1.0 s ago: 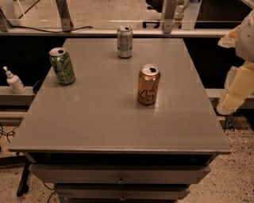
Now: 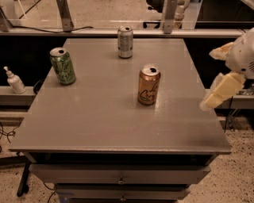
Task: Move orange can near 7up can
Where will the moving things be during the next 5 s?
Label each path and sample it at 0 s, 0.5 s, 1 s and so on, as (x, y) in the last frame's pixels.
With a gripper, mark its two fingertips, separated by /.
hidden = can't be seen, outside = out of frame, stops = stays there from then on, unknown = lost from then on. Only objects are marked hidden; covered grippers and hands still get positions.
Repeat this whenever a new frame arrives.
orange can: (148, 85) (148, 85) (148, 85) (148, 85) (148, 85) (149, 81) (149, 76) (153, 69) (164, 57) (157, 50) (151, 44)
robot gripper: (202, 107)/(210, 54) (190, 101)/(206, 65) (177, 100)/(195, 68) (165, 101)/(180, 67) (152, 102)/(166, 67) (148, 95)/(160, 67) (144, 87)/(154, 66) (145, 78)/(153, 62) (155, 67)/(163, 50) (149, 58)/(157, 44) (143, 50)/(150, 38)

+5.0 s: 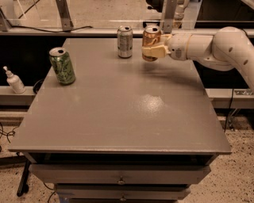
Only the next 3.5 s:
orange can: (151, 44) (147, 44) (144, 44) (141, 44) stops
robot gripper: (143, 50)/(150, 38) (140, 50)/(147, 39) (136, 49)/(143, 39) (133, 49)/(140, 39) (133, 51)/(140, 40) (133, 55)/(145, 40) (134, 59)/(157, 37) (153, 51)/(176, 25)

